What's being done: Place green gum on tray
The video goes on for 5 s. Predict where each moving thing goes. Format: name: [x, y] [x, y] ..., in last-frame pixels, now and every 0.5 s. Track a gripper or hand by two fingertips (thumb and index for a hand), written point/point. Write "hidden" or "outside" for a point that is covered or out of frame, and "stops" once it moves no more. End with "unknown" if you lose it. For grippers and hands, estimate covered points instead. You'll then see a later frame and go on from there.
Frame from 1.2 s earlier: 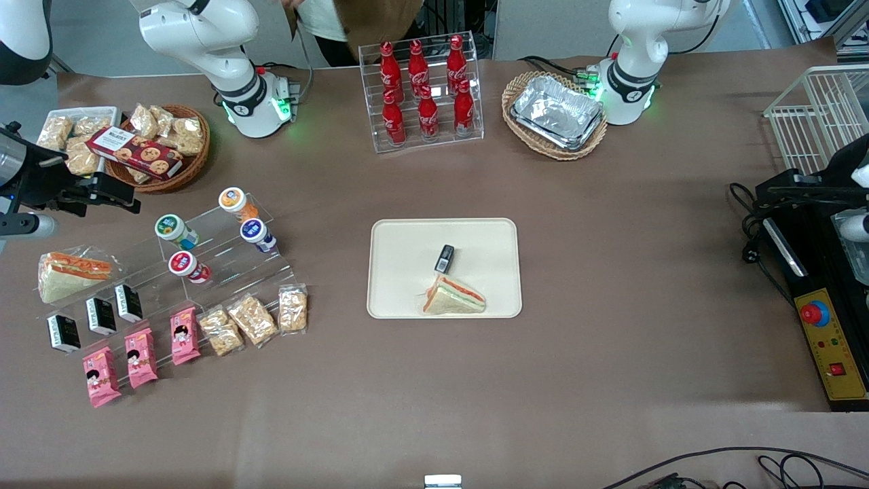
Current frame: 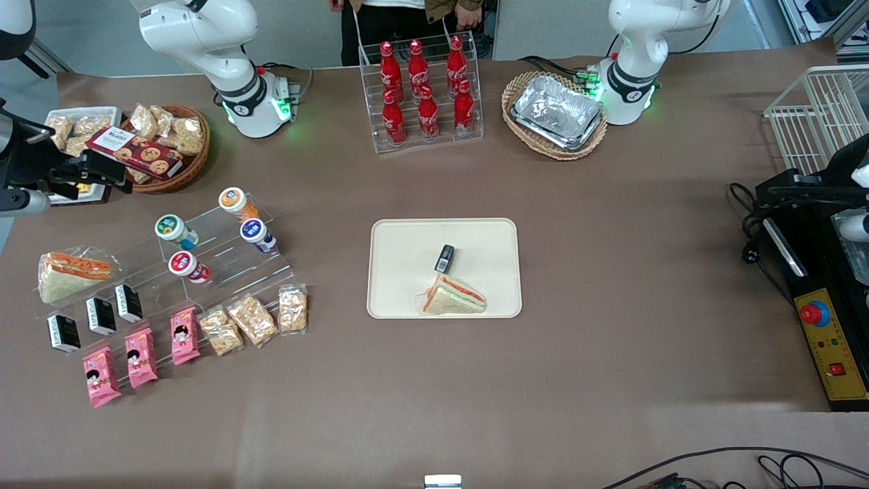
green-lidded gum bottle: [175, 231] [175, 231] [175, 231] [175, 231] [175, 231] [177, 232] [174, 232] [169, 223] [219, 204] [270, 184] [321, 187]
human hand on the left: [339, 7]/[335, 11] outside outside outside [350, 23]/[342, 30] [333, 32]/[327, 42] [309, 32]/[302, 40] [333, 18]/[324, 23] outside outside outside
human hand on the right: [458, 22]/[464, 30] [450, 18]/[457, 27] [445, 16]/[453, 25] [449, 16]/[458, 24] [451, 16]/[460, 25] [435, 21]/[443, 30] [420, 26]/[429, 35] [438, 23]/[446, 32] [407, 30]/[415, 39] [376, 36]/[383, 45] [386, 37]/[393, 45]
gripper: [82, 194]/[131, 188] [109, 188]/[154, 181] [124, 208]/[166, 201] [139, 222]/[178, 215] [151, 227]/[189, 221] [161, 232]/[192, 226] [163, 232]/[186, 227] [131, 223]/[157, 217] [105, 200]/[135, 192] [207, 167]/[236, 165] [308, 176]/[336, 178]

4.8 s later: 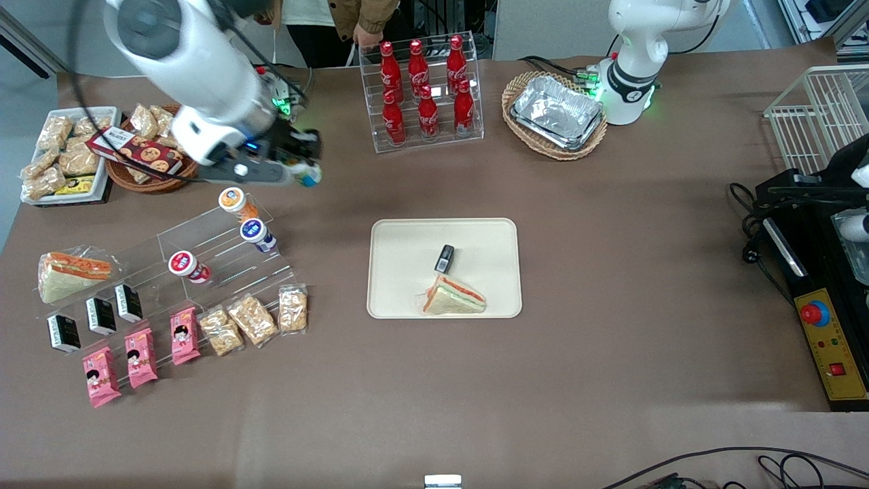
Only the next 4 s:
green-lidded gum bottle: [303, 171] [353, 215] hidden hidden hidden hidden hidden hidden [392, 232]
human hand on the left: outside [340, 25]/[335, 31] [365, 26]/[360, 33] outside outside outside outside outside [338, 18]/[334, 24]
human hand on the right: [356, 41]/[363, 49] [445, 29]/[452, 37] [515, 19]/[521, 23] outside outside outside outside outside [463, 19]/[470, 27]
gripper: [283, 160]/[312, 160] [342, 206]/[367, 208] [364, 223]/[386, 224] [370, 236]/[391, 238] [380, 229]/[401, 231] [386, 229]/[407, 231] [384, 228]/[416, 231] [350, 231]/[387, 232] [253, 214]/[297, 211]

